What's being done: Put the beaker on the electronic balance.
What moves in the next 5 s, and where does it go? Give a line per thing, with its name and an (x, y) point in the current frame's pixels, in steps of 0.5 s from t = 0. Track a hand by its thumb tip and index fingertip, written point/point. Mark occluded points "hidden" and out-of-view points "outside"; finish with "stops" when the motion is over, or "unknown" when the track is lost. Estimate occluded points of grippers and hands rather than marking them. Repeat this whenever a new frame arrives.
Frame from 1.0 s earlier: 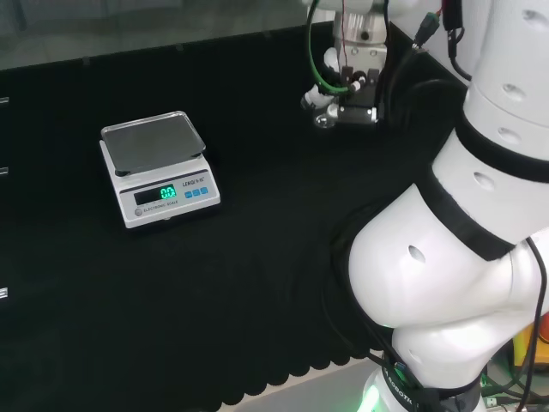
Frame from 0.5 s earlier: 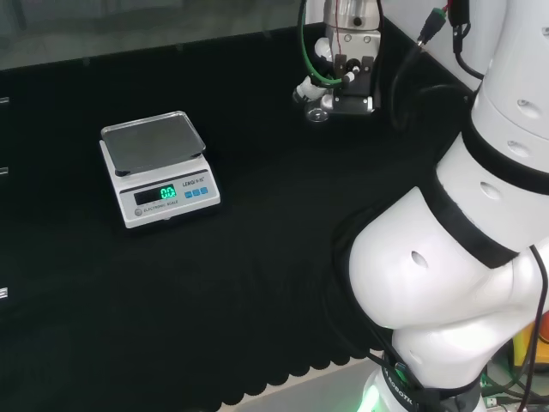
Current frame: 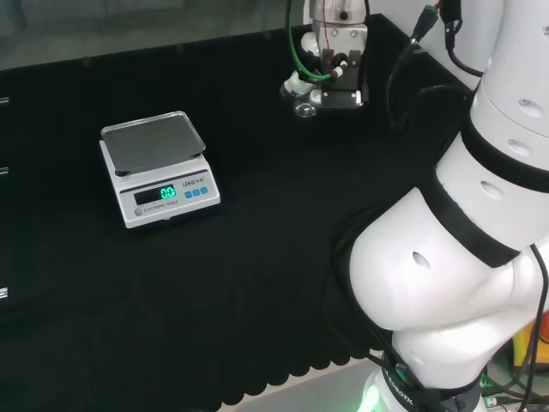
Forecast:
clear glass beaker: (305, 94) (282, 84) (242, 79) (201, 85) (175, 96) (161, 109) (157, 115) (155, 120) (152, 125) stops
white robot hand: (286, 93)/(320, 88) (262, 83)/(298, 77) (222, 79)/(257, 73) (183, 85)/(216, 79) (158, 95)/(190, 89) (143, 109)/(177, 101) (139, 116)/(172, 107) (137, 121)/(170, 112) (135, 126)/(168, 117) (134, 129)/(167, 121) (133, 131)/(165, 123)

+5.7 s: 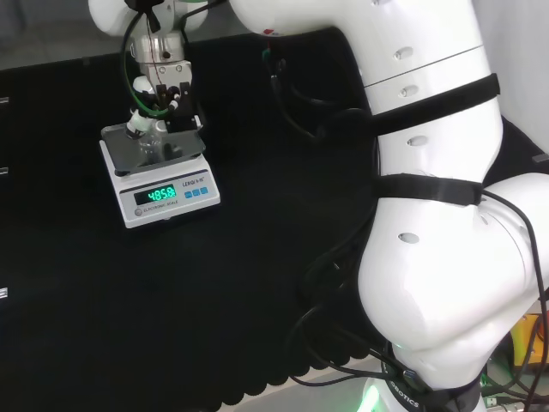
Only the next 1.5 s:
white robot hand: (131, 133)/(164, 125) (116, 132)/(168, 122) (108, 120)/(172, 109) (123, 103)/(188, 95)

